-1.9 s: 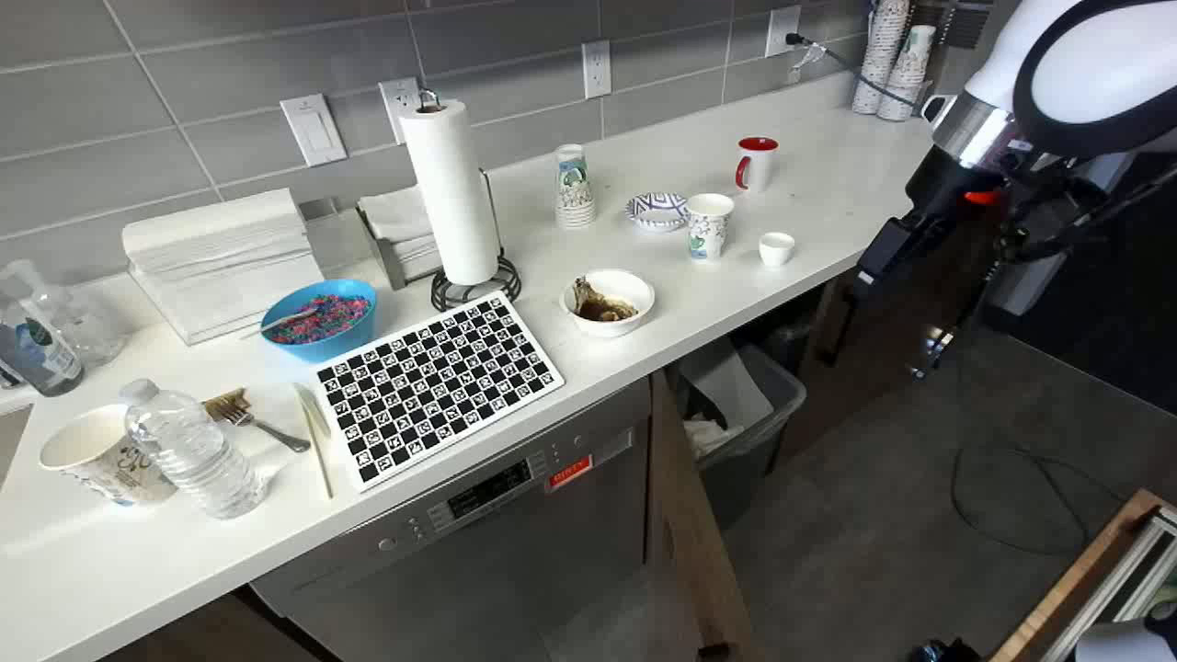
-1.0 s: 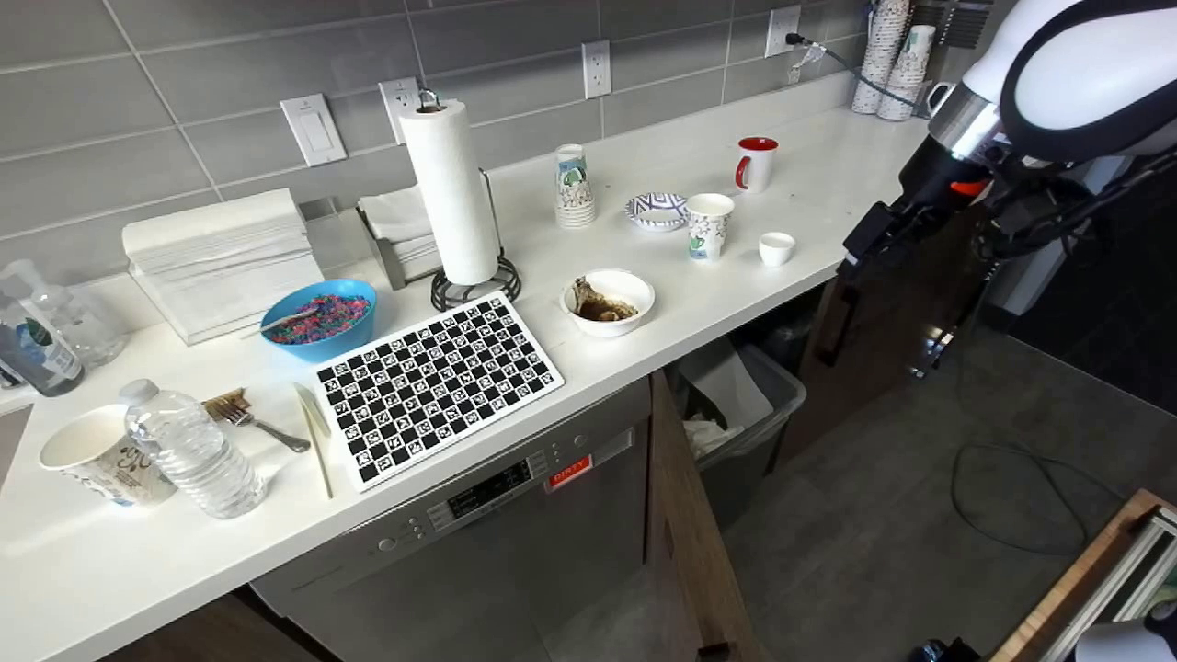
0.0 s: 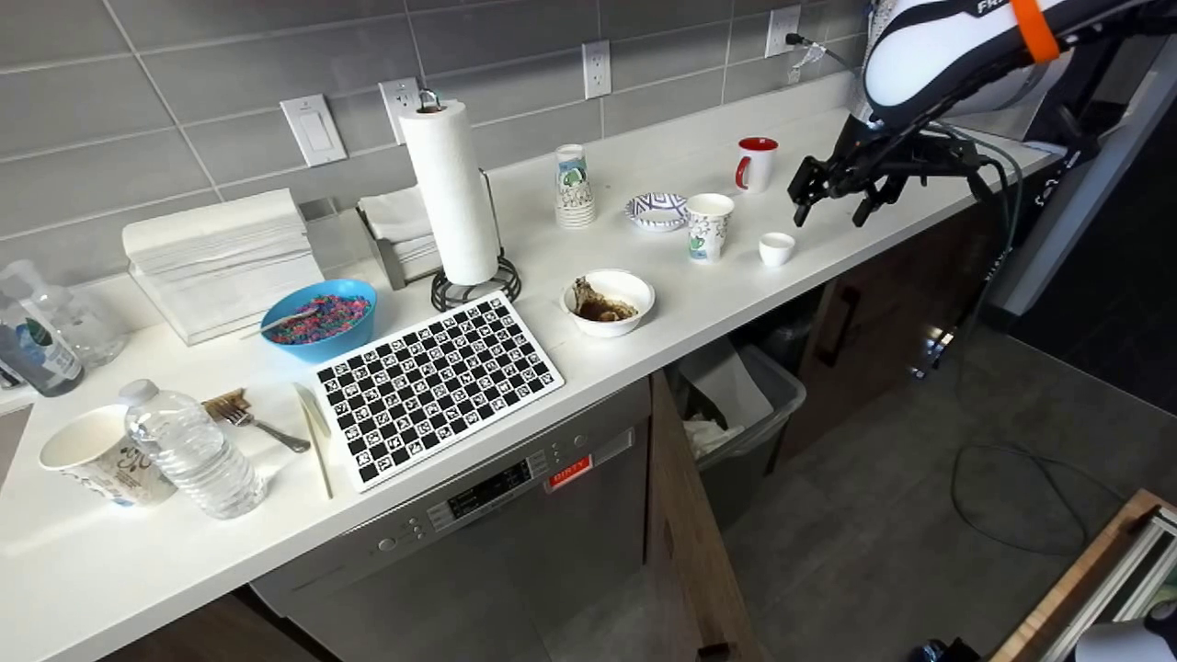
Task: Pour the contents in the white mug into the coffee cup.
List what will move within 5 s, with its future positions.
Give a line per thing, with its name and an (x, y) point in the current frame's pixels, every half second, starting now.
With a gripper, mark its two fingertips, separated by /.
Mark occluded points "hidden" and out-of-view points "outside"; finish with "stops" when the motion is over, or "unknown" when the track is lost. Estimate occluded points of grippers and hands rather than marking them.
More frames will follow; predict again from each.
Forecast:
gripper: (854, 223)/(800, 224) (839, 224)/(786, 223) (826, 234)/(775, 229) (828, 233)/(777, 229) (819, 230)/(771, 225) (808, 232)/(762, 227) stops

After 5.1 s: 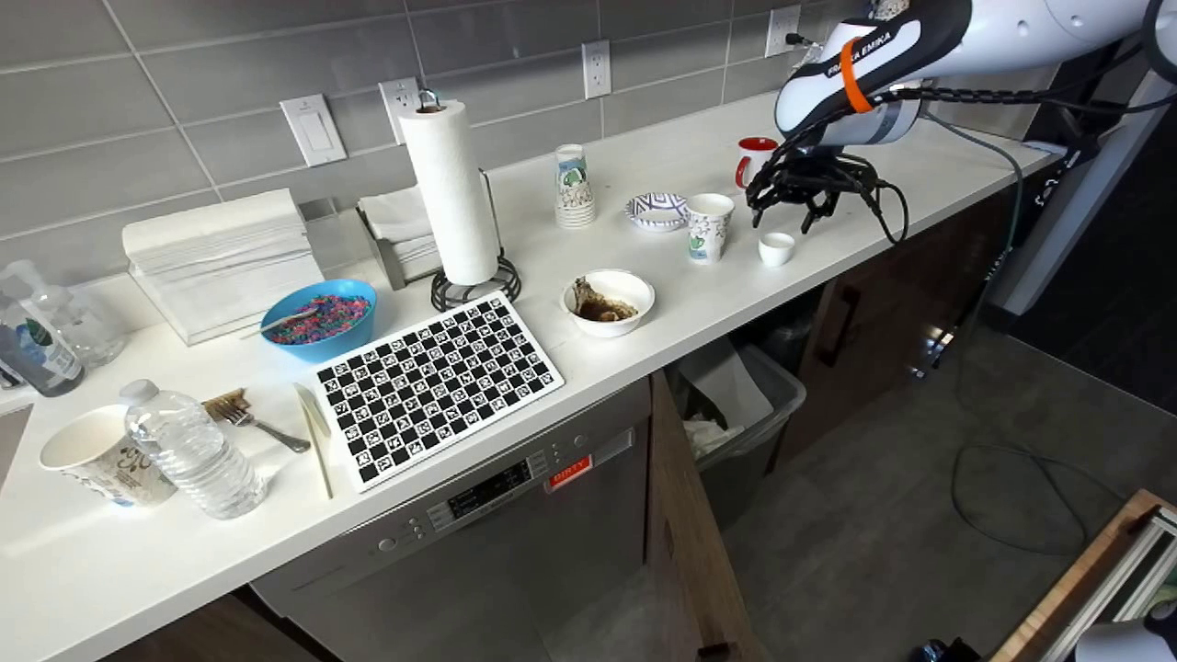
gripper: (801, 231)/(756, 227) (780, 215)/(736, 210) (793, 202)/(749, 200) (806, 194)/(761, 193) (799, 202)/(754, 198) (794, 212)/(750, 205) (790, 225)/(747, 218) (790, 236)/(751, 230) (787, 241)/(757, 236) stops

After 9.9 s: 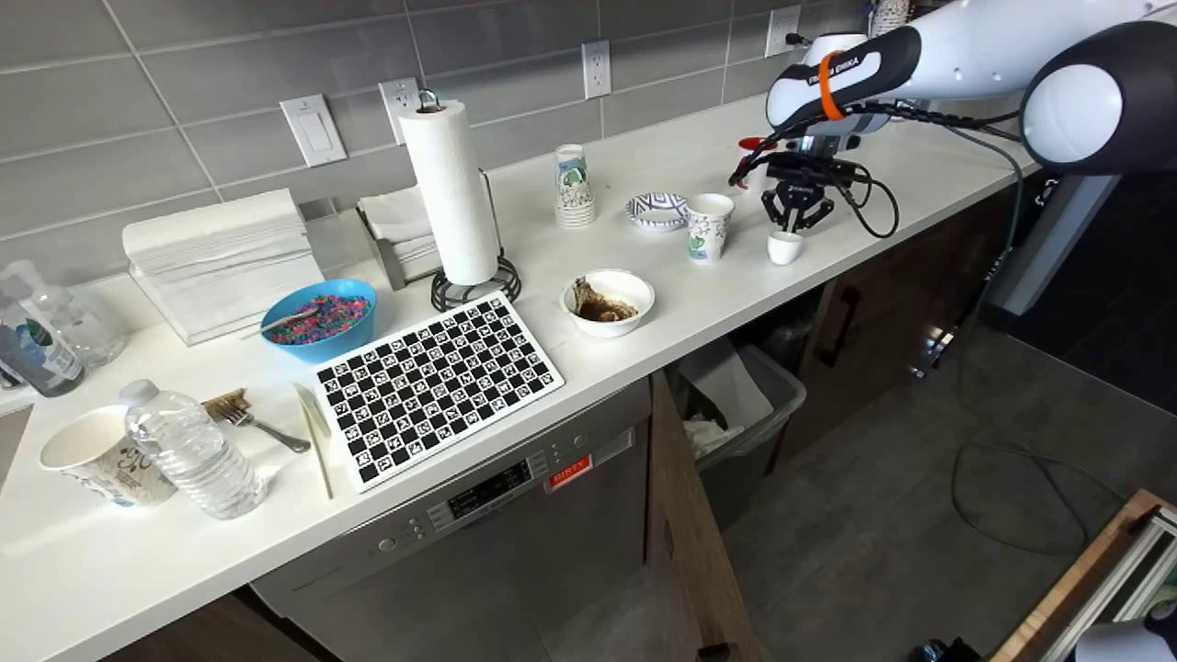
small white mug: (783, 246) (783, 243) (782, 243) (782, 243) (781, 243) (780, 242) (782, 237) (783, 217) (777, 193) (764, 176) (743, 166)
gripper: (789, 244)/(784, 243) (790, 236)/(783, 235) (802, 237)/(770, 232) (799, 241)/(768, 236) (786, 244)/(777, 243) (785, 245)/(779, 244) (787, 237)/(781, 236) (789, 216)/(783, 215) (786, 188)/(780, 188) (770, 173)/(764, 172) (749, 162)/(743, 161)

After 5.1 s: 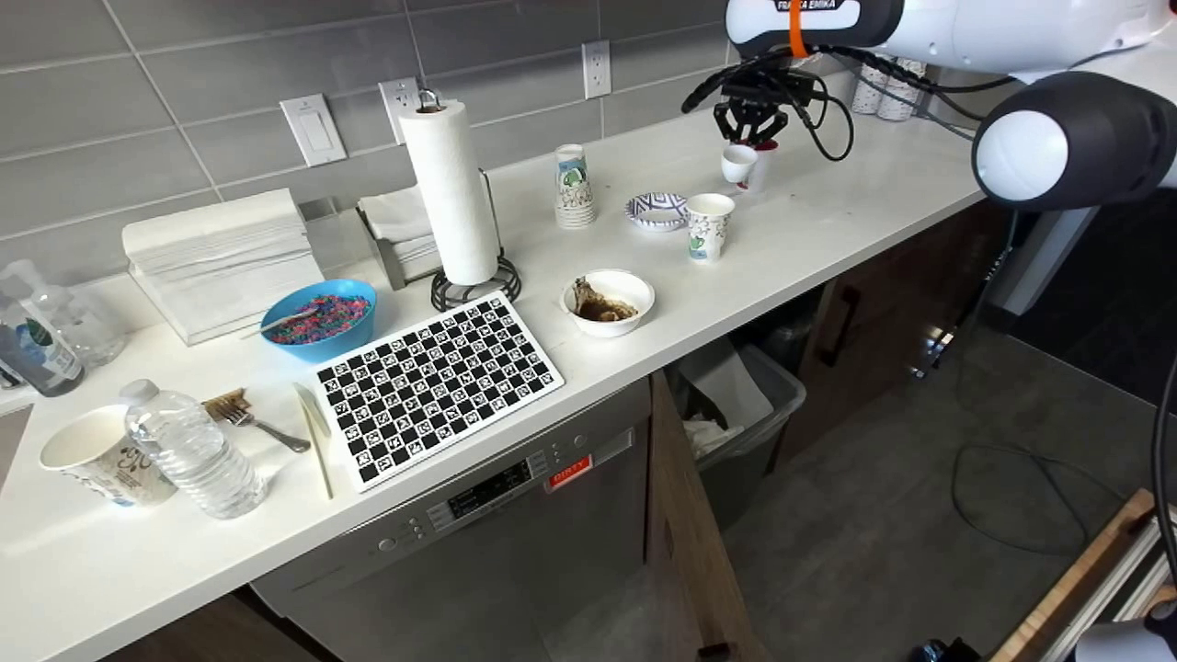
small white mug: (738, 164) (716, 158) (695, 156) (689, 159) (681, 159) (673, 156) stops
gripper: (743, 161)/(737, 160) (719, 156)/(713, 155) (698, 155)/(693, 154) (691, 161)/(686, 159) (680, 164)/(675, 161) (670, 157)/(666, 154) (669, 148)/(665, 145) stops

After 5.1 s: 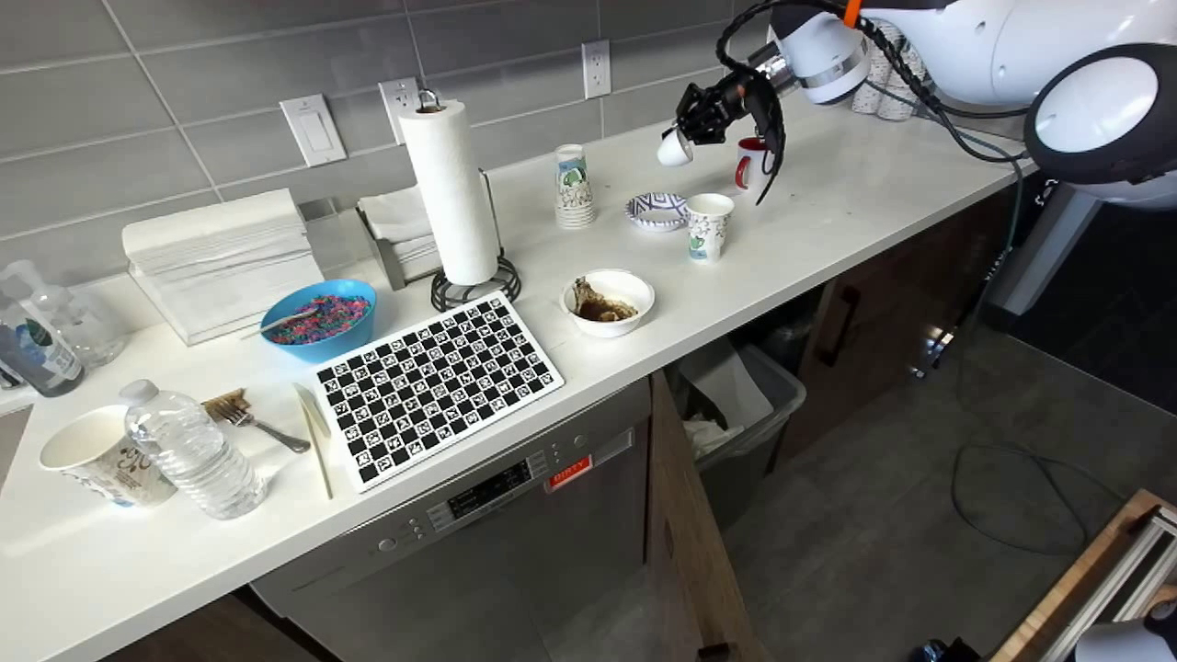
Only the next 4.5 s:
small white mug: (675, 149) (677, 150) (678, 153) (681, 154) (683, 150) (684, 149) (685, 148) (691, 148) (699, 147) (704, 145)
gripper: (666, 147)/(663, 143) (667, 148)/(664, 144) (668, 151)/(665, 147) (671, 149)/(669, 145) (673, 146)/(672, 142) (673, 145)/(672, 141) (674, 145)/(673, 140) (678, 145)/(677, 140) (688, 143)/(687, 138) (692, 141)/(691, 137)

